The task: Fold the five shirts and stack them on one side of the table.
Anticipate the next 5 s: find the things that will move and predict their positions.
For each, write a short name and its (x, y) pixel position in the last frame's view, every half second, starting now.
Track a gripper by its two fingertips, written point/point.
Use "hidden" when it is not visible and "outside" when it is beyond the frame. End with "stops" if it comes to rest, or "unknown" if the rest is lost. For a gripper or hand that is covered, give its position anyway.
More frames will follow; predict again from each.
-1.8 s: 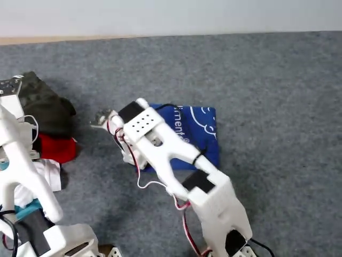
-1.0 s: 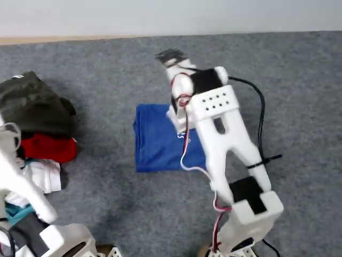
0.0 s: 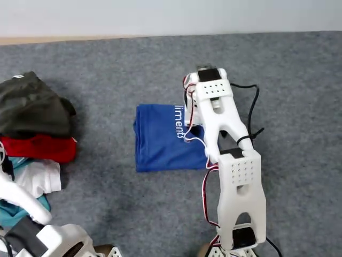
blue printed shirt: (177, 138) (177, 139) (189, 138) (221, 133) (260, 141) (291, 156) (310, 154) (301, 124) (299, 124) (298, 124) (297, 123)
left gripper: (4, 181)/(13, 178) (4, 181)/(13, 178) (6, 181)/(15, 178) (10, 180)/(19, 177) (12, 180)/(21, 177) (12, 180)/(21, 177) (12, 180)/(21, 177) (12, 180)/(21, 177) (8, 183)/(17, 179) (5, 186)/(13, 182) (1, 188)/(9, 184)
right gripper: (194, 134)/(208, 132) (196, 137)/(204, 136) (210, 136)/(216, 136) (245, 129)/(250, 130) (287, 136)/(292, 138) (322, 157)/(326, 160) (337, 146)/(340, 148) (327, 108)/(331, 111) (324, 114)/(330, 118) (321, 120)/(329, 125) (317, 126)/(328, 132)

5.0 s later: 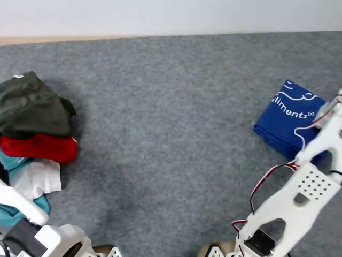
blue printed shirt: (297, 123) (297, 123) (297, 123) (298, 125) (306, 136) (327, 158) (329, 163) stops
left gripper: (1, 188)/(9, 184) (1, 188)/(9, 184) (1, 188)/(9, 184) (1, 188)/(9, 184) (3, 187)/(11, 183) (12, 180)/(21, 177) (12, 175)/(23, 171) (6, 155)/(25, 146) (3, 142)/(26, 135) (2, 136)/(18, 132) (7, 119)/(14, 117)
right gripper: (317, 126)/(328, 132) (312, 126)/(324, 132) (308, 127)/(319, 132) (309, 130)/(314, 133) (315, 138)/(320, 140) outside outside outside (293, 154)/(301, 157) (288, 160)/(297, 163) (285, 163)/(293, 167)

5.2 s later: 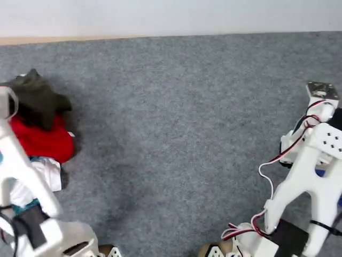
dark olive printed shirt: (32, 99) (80, 94) (125, 121) (133, 138) (134, 140) (134, 140) (134, 140) (133, 140) (134, 138) (141, 138) (152, 139)
left gripper: (11, 110)/(15, 108) (79, 60)/(83, 60) (99, 46)/(104, 46) (65, 94)/(77, 90) (23, 137)/(36, 131) (13, 154)/(23, 150) (14, 156)/(23, 153) (14, 156)/(23, 153) (21, 153)/(32, 150) (59, 152)/(71, 154) (108, 167)/(119, 178)
right gripper: (285, 163)/(293, 167) (285, 163)/(293, 167) (282, 162)/(291, 166) (243, 161)/(252, 158) (202, 180)/(213, 173) (187, 199)/(200, 190) (181, 201)/(193, 191) (178, 192)/(186, 186) (194, 163)/(198, 160) (235, 126)/(238, 122) (263, 119)/(266, 115)

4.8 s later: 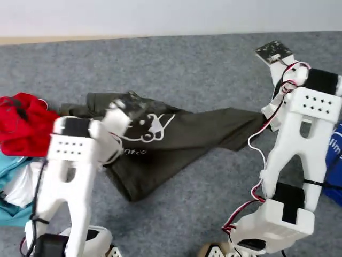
dark olive printed shirt: (152, 139) (152, 139) (152, 139) (152, 139) (154, 128) (146, 117) (138, 106) (146, 117) (164, 142) (171, 160) (171, 145)
left gripper: (100, 158)/(111, 167) (120, 182)/(131, 196) (126, 190)/(136, 203) (131, 198)/(135, 201) (118, 154)/(121, 157) (69, 108)/(73, 110) (20, 61)/(25, 64) outside outside outside (10, 86)/(15, 82)
right gripper: (263, 119)/(266, 115) (263, 119)/(266, 115) (263, 119)/(266, 115) (263, 119)/(266, 115) (266, 115)/(269, 111) (278, 99)/(281, 94) (290, 83)/(293, 77) outside outside outside (334, 60)/(338, 56)

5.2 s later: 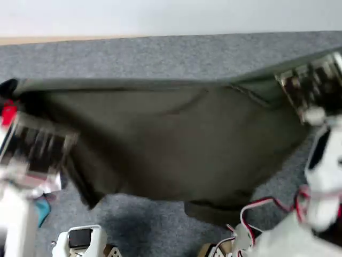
dark olive printed shirt: (171, 139) (169, 142) (167, 145) (166, 135) (168, 129) (169, 131) (168, 137) (168, 144) (167, 148) (166, 152) (166, 154)
left gripper: (10, 86)/(15, 82) (51, 87)/(55, 86) (92, 88)/(95, 90) (106, 65)/(110, 68) (104, 55)/(107, 58) (102, 65)/(105, 69) (98, 89)/(102, 92) (95, 114)/(98, 116) (89, 124)/(92, 127) (83, 132)/(86, 134) (78, 140)/(82, 143)
right gripper: (334, 60)/(338, 56) (292, 71)/(296, 67) (250, 81)/(254, 78) (233, 66)/(236, 62) (234, 54)/(237, 51) (236, 58)/(239, 54) (237, 81)/(240, 77) (237, 104)/(241, 100) (235, 133)/(239, 130) (233, 165)/(237, 161) (234, 184)/(238, 180)

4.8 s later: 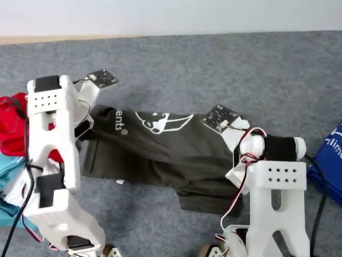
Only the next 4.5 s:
left gripper: (80, 136)/(83, 139) (76, 147)/(80, 149) (76, 150)/(80, 153) (79, 150)/(82, 153) (78, 147)/(85, 154) (73, 136)/(87, 145) (74, 134)/(88, 140) (71, 124)/(84, 124) (71, 124)/(84, 124) (72, 127)/(86, 128)
right gripper: (231, 184)/(235, 180) (238, 185)/(242, 181) (232, 194)/(236, 191) (222, 197)/(226, 193) (220, 198)/(229, 188) (223, 182)/(234, 171) (224, 177)/(236, 167) (219, 143)/(232, 138) (220, 130)/(235, 127) (217, 138)/(231, 136)

